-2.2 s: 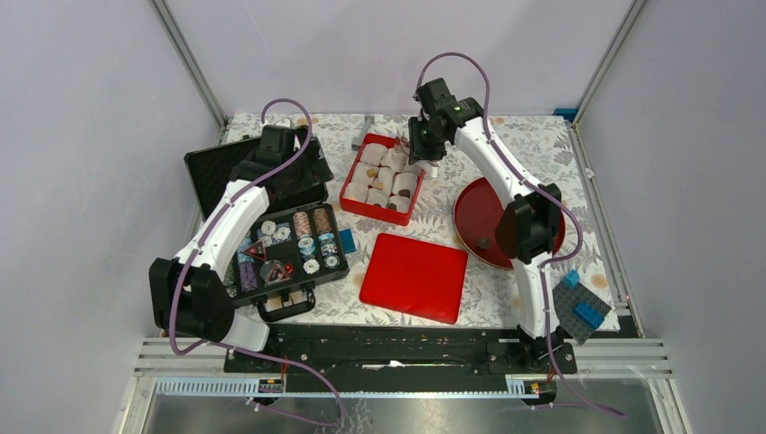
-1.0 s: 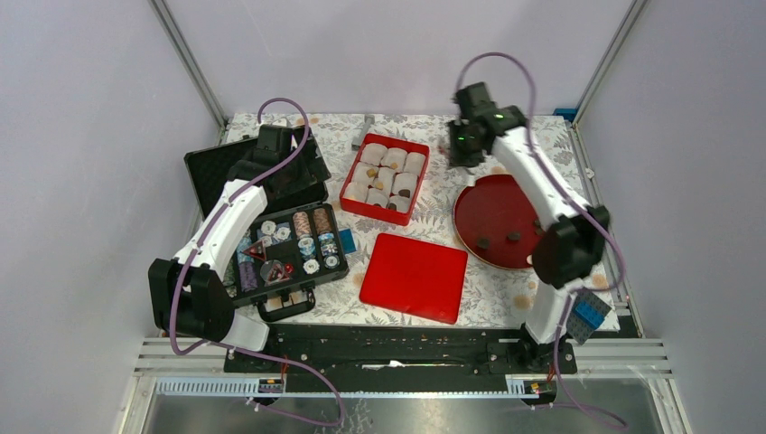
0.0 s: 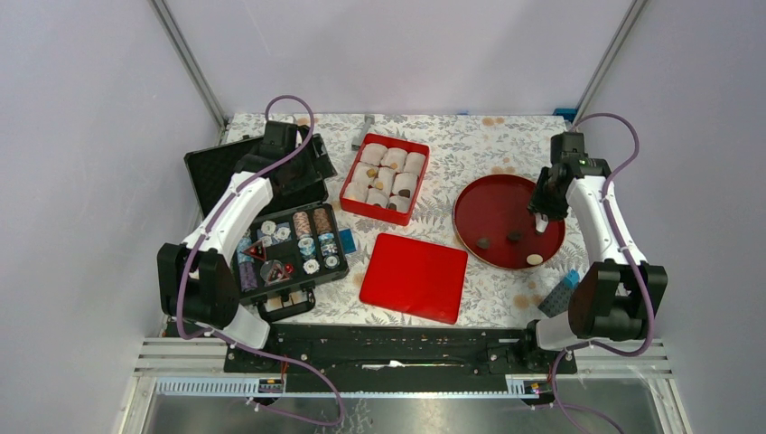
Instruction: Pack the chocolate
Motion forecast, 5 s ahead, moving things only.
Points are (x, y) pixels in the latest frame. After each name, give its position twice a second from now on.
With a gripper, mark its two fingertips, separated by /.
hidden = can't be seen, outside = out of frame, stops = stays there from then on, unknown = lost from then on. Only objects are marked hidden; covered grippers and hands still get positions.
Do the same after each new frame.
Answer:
metal tongs: (540, 209) (540, 209) (538, 212) (533, 217) (532, 220) (530, 217) (527, 212) (476, 182) (418, 164) (397, 159) (392, 162)
round white chocolate: hidden hidden hidden hidden hidden hidden (521, 188) (461, 151) (399, 143) (378, 141) (375, 152)
robot's right gripper: (533, 214)/(545, 218) (532, 212)/(547, 217) (530, 214)/(545, 219) (527, 219)/(542, 224) (527, 220)/(540, 224) (524, 220)/(537, 224) (519, 217)/(532, 222) (469, 185)/(481, 187) (411, 172)/(423, 172) (387, 160)/(398, 160) (387, 167)/(398, 167)

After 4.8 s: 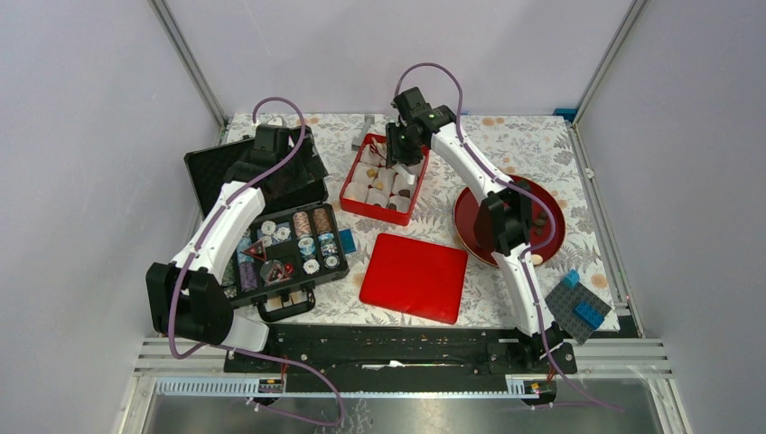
metal tongs: (393, 162) (391, 162) (408, 161) (490, 169) (533, 211) (540, 226) (541, 233) (540, 233) (537, 230) (533, 208) (502, 167)
robot's right gripper: (387, 167)/(398, 167) (385, 166)/(398, 166) (387, 161)/(392, 160) (450, 154)/(456, 154) (529, 219)/(535, 221) (530, 232)/(541, 237) (533, 236)/(548, 242) (530, 238)/(546, 245) (530, 237)/(541, 242) (528, 216)/(539, 220) (484, 162)/(495, 164)

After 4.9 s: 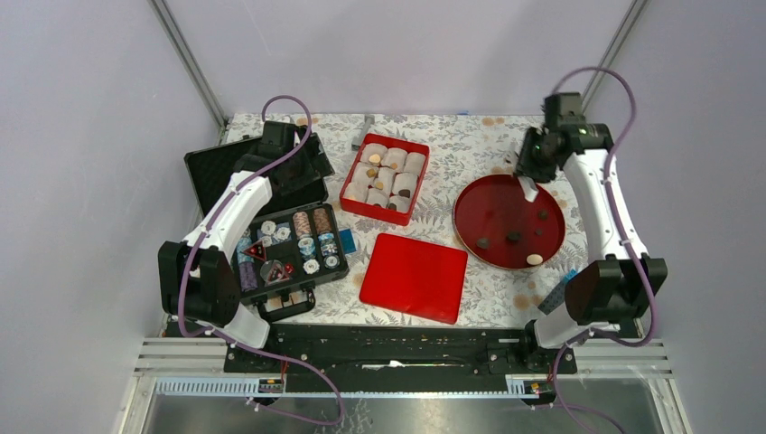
metal tongs: (524, 173) (440, 153) (429, 159) (429, 161) (429, 162) (430, 161) (448, 147) (490, 144) (464, 159) (454, 167) (454, 168)
dark chocolate piece: hidden (422, 144) (414, 153) (413, 156) (411, 164) stops
robot's left gripper: (302, 185)/(332, 171) (296, 184)/(327, 170) (291, 182)/(322, 168) (291, 182)/(322, 168) (290, 184)/(322, 170) (290, 187)/(322, 172) (291, 179)/(322, 165) stops
robot's right gripper: (513, 175)/(525, 179) (436, 161)/(447, 161) (423, 166)/(434, 165) (424, 167)/(434, 166) (423, 168)/(435, 168) (426, 169)/(432, 168) (442, 149)/(450, 149) (482, 148)/(489, 149) (467, 150)/(474, 152) (442, 143)/(465, 152) (441, 172)/(469, 176)

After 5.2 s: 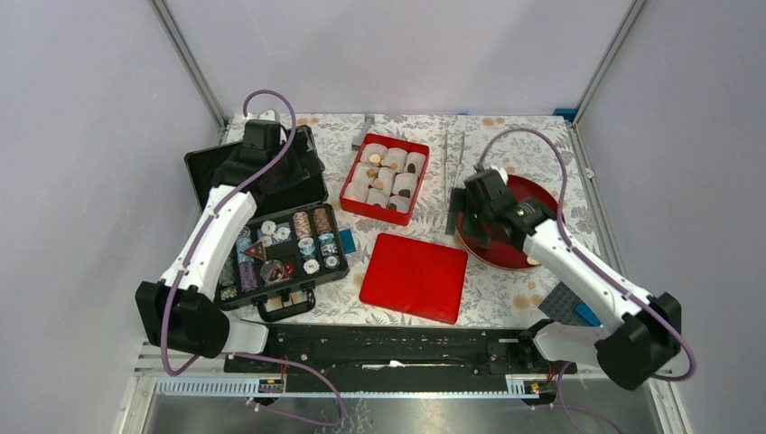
flat red lid: (413, 278) (413, 278) (416, 278) (414, 275) (420, 269) (412, 264) (404, 265) (392, 248) (366, 165) (388, 102) (381, 135)
robot's left gripper: (291, 180)/(323, 166) (333, 219)/(369, 216) (346, 229)/(383, 227) (347, 239)/(383, 240) (349, 251)/(382, 254) (354, 248)/(381, 246) (372, 259)/(383, 258) (372, 251)/(374, 251) (340, 161)/(344, 162) (366, 134)/(370, 137) (379, 153)/(381, 155)
robot's right gripper: (448, 227)/(479, 232) (462, 271)/(483, 278) (461, 275)/(470, 277) (467, 273)/(467, 273) (472, 260)/(472, 260) (464, 256)/(464, 256) (456, 258)/(456, 258) (439, 256)/(460, 261) (458, 236)/(488, 240) (465, 246)/(496, 251) (469, 250)/(500, 257)

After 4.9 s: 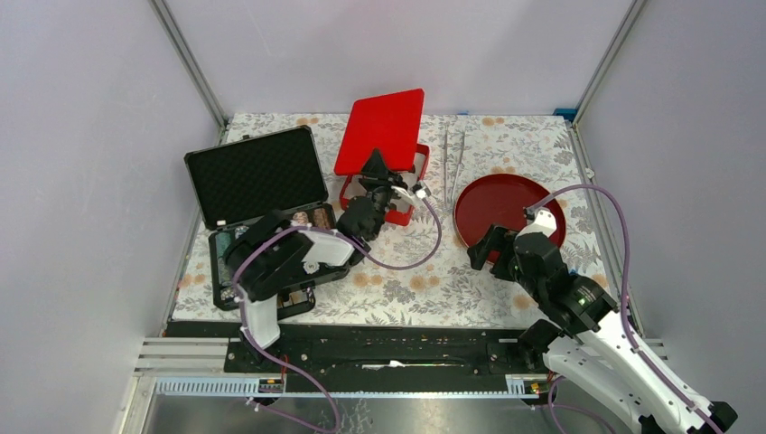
flat red lid: (381, 133) (383, 149) (378, 166) (384, 173) (388, 182) (386, 187) (392, 194) (396, 195) (396, 195) (390, 194) (387, 183)
robot's left gripper: (378, 150)/(379, 152) (382, 165)/(384, 167) (380, 174)/(380, 177) (380, 166)/(388, 187) (389, 167)/(402, 195) (395, 188)/(407, 220) (393, 191)/(411, 221) (354, 155)/(385, 160) (345, 157)/(373, 150) (344, 142)/(372, 135) (347, 149)/(373, 139)
robot's right gripper: (469, 249)/(500, 257) (467, 255)/(498, 263) (465, 258)/(495, 266) (470, 257)/(499, 266) (469, 257)/(499, 266) (472, 259)/(502, 268) (473, 258)/(503, 267) (458, 257)/(489, 263) (416, 250)/(446, 247) (409, 241)/(438, 232) (400, 230)/(429, 224)

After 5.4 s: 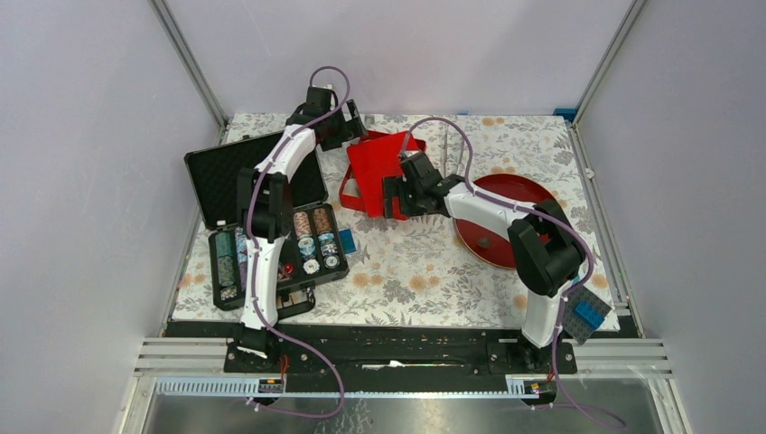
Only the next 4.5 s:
red box with paper cups: (382, 174) (380, 168) (379, 167) (379, 167) (383, 167) (386, 173) (389, 179) (410, 211) stops
flat red lid: (384, 175) (383, 168) (390, 168) (389, 169) (375, 179) (380, 184) (387, 189) (412, 227) stops
robot's left gripper: (342, 144)/(367, 134) (342, 152)/(367, 141) (342, 155)/(367, 145) (343, 157)/(367, 146) (348, 166)/(372, 154) (352, 177)/(376, 166) (356, 189)/(381, 179) (372, 222)/(400, 216) stops
robot's right gripper: (385, 214)/(414, 211) (376, 211)/(405, 207) (419, 171)/(447, 175) (404, 170)/(428, 177) (388, 184)/(410, 191) (393, 192)/(417, 198) (399, 199)/(425, 203) (419, 229)/(446, 232) (432, 210)/(462, 210) (434, 274)/(462, 272)

